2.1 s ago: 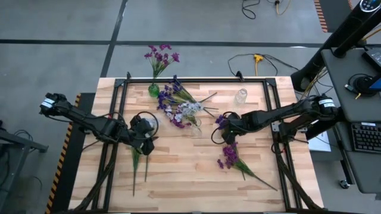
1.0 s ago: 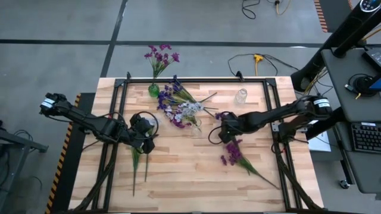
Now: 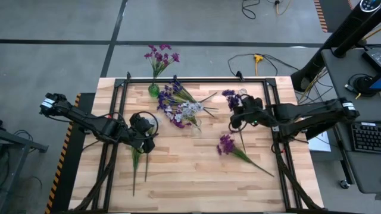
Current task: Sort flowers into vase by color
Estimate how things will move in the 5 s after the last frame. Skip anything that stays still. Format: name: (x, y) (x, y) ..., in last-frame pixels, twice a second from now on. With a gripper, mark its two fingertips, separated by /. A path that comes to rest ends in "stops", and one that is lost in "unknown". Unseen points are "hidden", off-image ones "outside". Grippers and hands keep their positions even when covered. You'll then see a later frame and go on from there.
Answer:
dark blue flower bunch: (236, 111) (232, 97) (230, 83) (243, 63) (254, 63) (259, 63) (256, 63) (254, 65) (254, 66) (255, 68) (255, 70)
robot's left gripper: (154, 126)/(158, 134) (157, 125)/(160, 133) (154, 123)/(157, 131) (150, 121)/(154, 129) (148, 120)/(152, 128) (148, 120)/(152, 128) (148, 120)/(152, 128) (148, 120)/(152, 128) (148, 120)/(152, 128) (148, 121)/(152, 129) (148, 125)/(152, 133)
robot's right gripper: (233, 107)/(234, 107) (229, 94)/(230, 93) (226, 81)/(227, 80) (238, 61)/(239, 61) (250, 62)/(251, 61) (258, 60)/(259, 60) (254, 61)/(255, 61) (253, 62)/(254, 62) (250, 66)/(256, 64) (250, 72)/(259, 68) (251, 78)/(262, 73)

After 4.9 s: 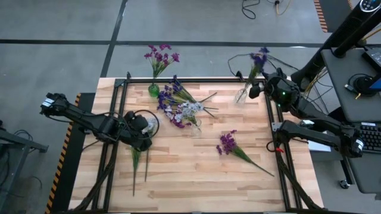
robot's left gripper: (148, 125)/(152, 132) (146, 127)/(151, 133) (143, 136)/(147, 142) (142, 141)/(147, 147) (141, 146)/(146, 151) (145, 148)/(150, 154) (148, 153)/(152, 160) (148, 153)/(153, 159) (147, 148)/(153, 152) (145, 145)/(151, 149) (145, 145)/(152, 150)
robot's right gripper: (251, 77)/(262, 72) (251, 80)/(262, 75) (249, 83)/(257, 78) (247, 91)/(251, 86) (241, 107)/(242, 101) (235, 124)/(238, 120) (233, 134)/(239, 129) (248, 141)/(256, 134) stops

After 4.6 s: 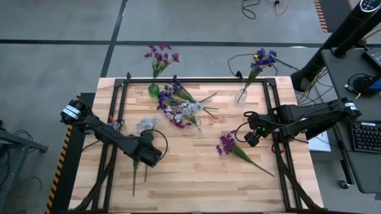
pale blue flower bunch: (148, 141) (149, 141) (149, 141) (152, 141) (153, 140) (151, 138) (144, 137) (134, 139) (132, 152) (145, 161) (158, 171)
pale blue flower bunch: (136, 155) (136, 155) (137, 155) (137, 153) (140, 149) (145, 143) (146, 137) (143, 136) (151, 149) stops
robot's left gripper: (145, 145)/(151, 149) (145, 145)/(152, 150) (149, 148)/(153, 151) (149, 150)/(149, 150) (146, 149)/(146, 149) (141, 146)/(142, 146) (132, 147)/(133, 147) (126, 146)/(126, 146) (122, 155)/(123, 155) (135, 146)/(135, 146) (144, 152)/(144, 152)
robot's right gripper: (247, 142)/(255, 135) (246, 141)/(254, 134) (246, 141)/(254, 134) (246, 141)/(254, 134) (246, 141)/(253, 134) (245, 140)/(252, 133) (244, 140)/(251, 133) (244, 140)/(251, 133) (244, 140)/(251, 133) (235, 138)/(239, 128) (230, 139)/(231, 128)

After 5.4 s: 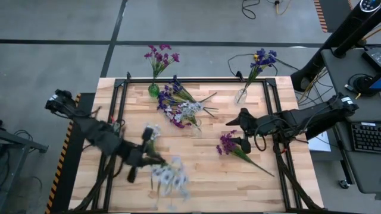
pale blue flower bunch: (168, 178) (173, 155) (182, 152) (191, 150) (198, 143) (205, 135) (214, 124) (211, 103) (201, 106) (199, 106) (196, 108)
robot's left gripper: (166, 161)/(166, 162) (180, 154)/(180, 154) (191, 152)/(191, 153) (191, 150)/(191, 151) (191, 150)/(191, 151) (191, 145)/(191, 156) (178, 141)/(177, 152) (164, 136)/(163, 146) (160, 134)/(160, 144) stops
robot's right gripper: (225, 139)/(225, 125) (209, 147)/(208, 131) (193, 154)/(191, 138) (186, 158)/(184, 143) (186, 154)/(185, 147) (188, 151)/(187, 150) (204, 128)/(204, 127) (201, 108)/(201, 107) (194, 111)/(195, 110) stops

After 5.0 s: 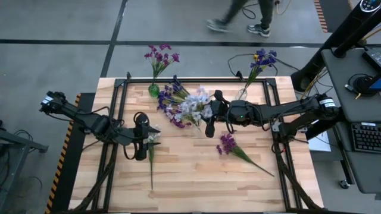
robot's left gripper: (160, 133)/(160, 143) (160, 132)/(160, 142) (160, 132)/(161, 141) (160, 132)/(161, 141) (160, 131)/(161, 141) (160, 131)/(161, 141) (158, 131)/(160, 140) (145, 136)/(149, 143) (152, 139)/(155, 147) (158, 141)/(159, 150) (159, 139)/(160, 149)
robot's right gripper: (193, 113)/(194, 108) (197, 116)/(199, 107) (200, 116)/(203, 105) (203, 117)/(207, 106) (207, 119)/(211, 110) (214, 119)/(219, 110) (223, 117)/(227, 109) (237, 130)/(242, 123) (243, 152)/(246, 143) (238, 159)/(243, 148) (238, 158)/(242, 151)

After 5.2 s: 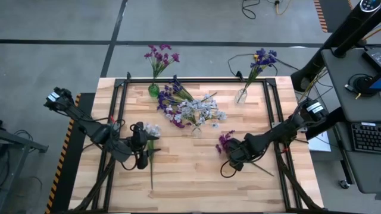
magenta flower bunch: (237, 152) (233, 154) (213, 160) (199, 168) (182, 174) (180, 172) (180, 165) (173, 150) (151, 122) (135, 87) (135, 70)
robot's left gripper: (159, 139)/(161, 149) (164, 142)/(165, 152) (167, 144)/(168, 154) (176, 151)/(177, 161) (185, 163)/(184, 174) (185, 167)/(184, 169) (184, 167)/(184, 168) (177, 153)/(177, 153) (158, 124)/(158, 124) (145, 93)/(145, 93) (144, 84)/(144, 84)
robot's right gripper: (237, 157)/(240, 152) (237, 156)/(237, 155) (211, 168)/(211, 166) (196, 169)/(196, 168) (178, 171)/(178, 170) (177, 170)/(177, 168) (180, 169)/(178, 159) (190, 164)/(188, 152) (194, 161)/(192, 149) (194, 160)/(192, 147) (193, 154)/(191, 142)

